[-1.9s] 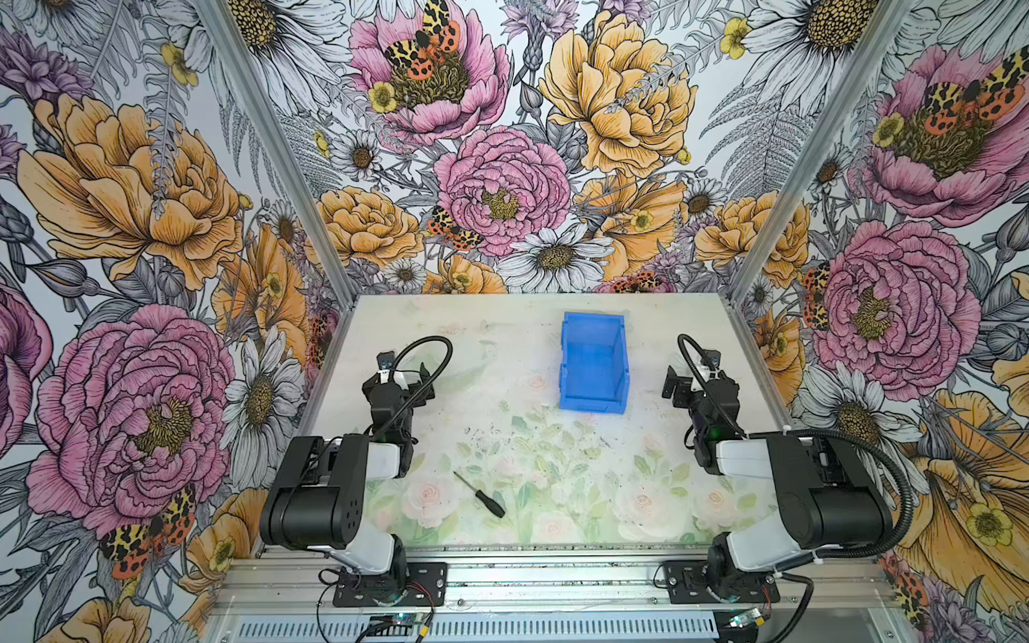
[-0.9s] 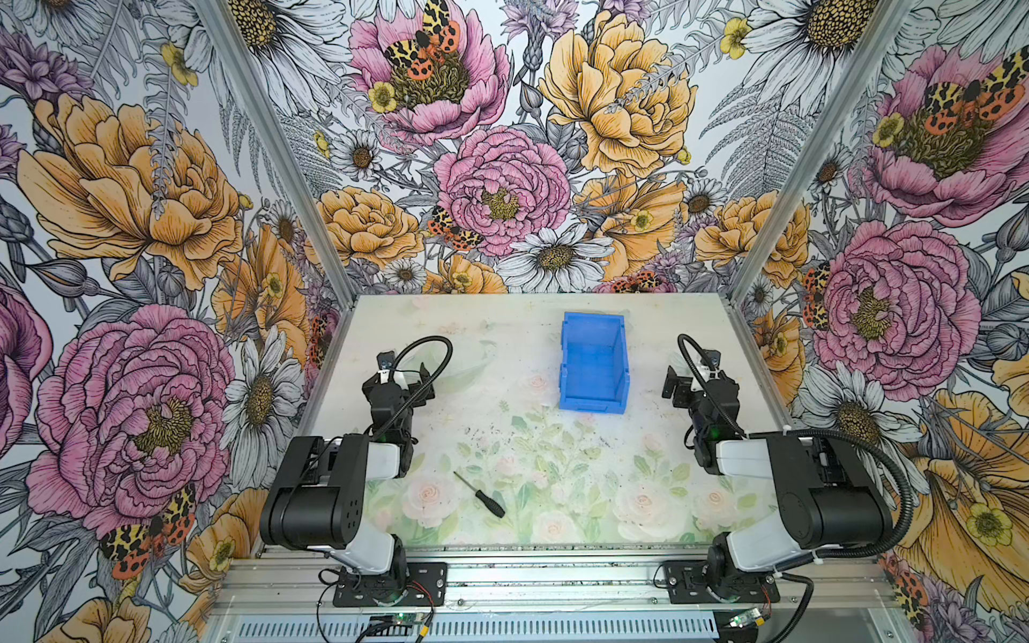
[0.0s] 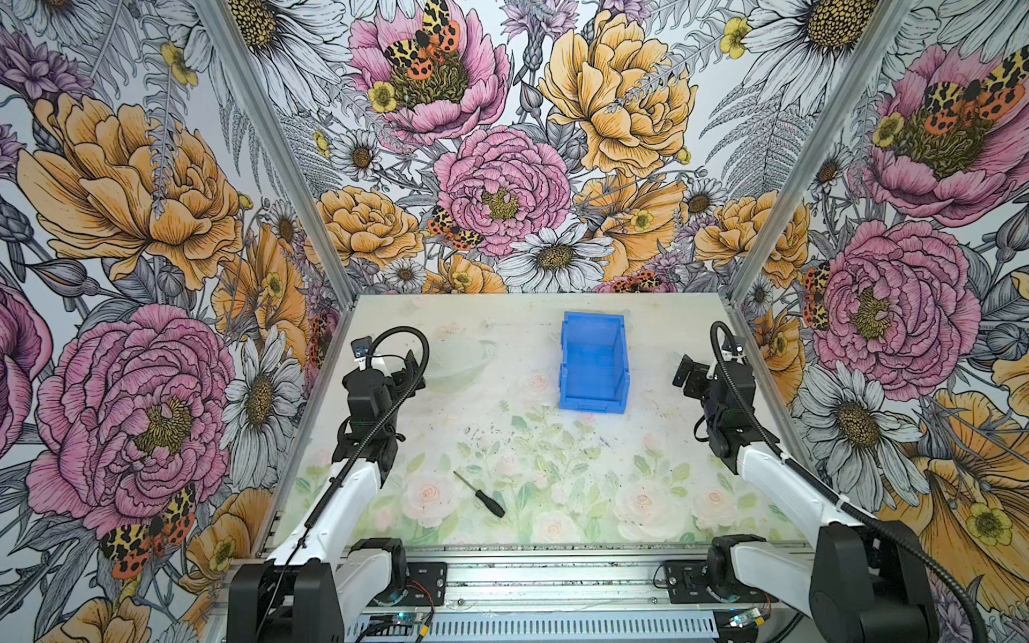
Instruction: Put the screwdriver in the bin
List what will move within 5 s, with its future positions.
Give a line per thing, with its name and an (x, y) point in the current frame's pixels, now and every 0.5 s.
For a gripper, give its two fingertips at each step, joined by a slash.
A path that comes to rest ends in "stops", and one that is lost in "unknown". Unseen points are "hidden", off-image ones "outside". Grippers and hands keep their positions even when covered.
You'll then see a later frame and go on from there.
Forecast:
left gripper: (365, 355)/(412, 352) (371, 378)/(421, 376) (407, 408)/(452, 412) (428, 424)/(466, 431) (455, 454)/(487, 466) (472, 473)/(501, 483) (480, 497)/(512, 484) (485, 507)/(510, 489) (489, 508)/(500, 498) (489, 508)/(499, 498) (496, 497)/(506, 488)
right gripper: (685, 357)/(727, 363) (662, 376)/(706, 381) (632, 399)/(672, 402) (613, 420)/(653, 415) (610, 434)/(647, 417) (602, 443)/(637, 422) (601, 444)/(635, 423) (601, 444)/(635, 423) (601, 444)/(635, 423) (603, 444)/(636, 421) (609, 435)/(646, 417)

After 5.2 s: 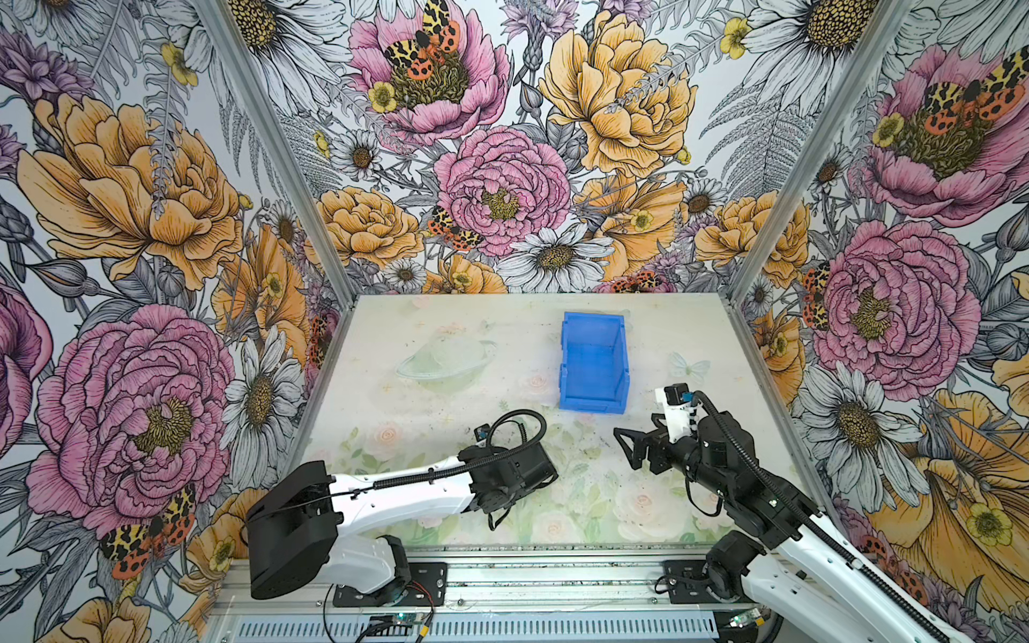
left gripper: (500, 490)/(510, 482) (536, 425)/(546, 422) (565, 389)/(575, 387) (587, 379)/(597, 378) (596, 379)/(606, 379) (599, 382)/(610, 382) (596, 381)/(614, 382) (592, 378)/(619, 382) (578, 380)/(610, 386) (506, 398)/(543, 405) (420, 413)/(464, 416)
right gripper: (613, 429)/(651, 415) (632, 414)/(674, 407) (643, 407)/(686, 405) (647, 403)/(690, 405) (648, 403)/(691, 405) (648, 403)/(691, 405) (648, 404)/(691, 406) (650, 407)/(693, 409) (653, 410)/(697, 414) (658, 412)/(703, 417) (671, 412)/(717, 420)

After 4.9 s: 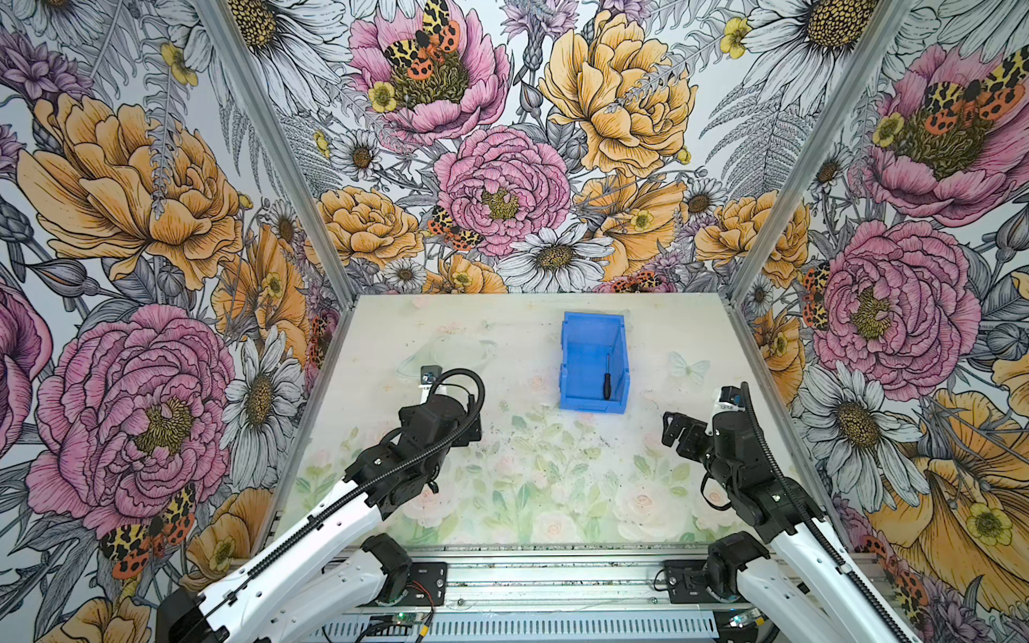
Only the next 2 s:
left gripper: (434, 413)/(476, 418) (365, 413)/(418, 407) (365, 402)/(413, 397) (384, 373)/(428, 371) (386, 373)/(428, 371)
right gripper: (666, 413)/(712, 421) (690, 405)/(736, 415) (670, 397)/(714, 399) (666, 375)/(707, 375) (664, 370)/(706, 370)

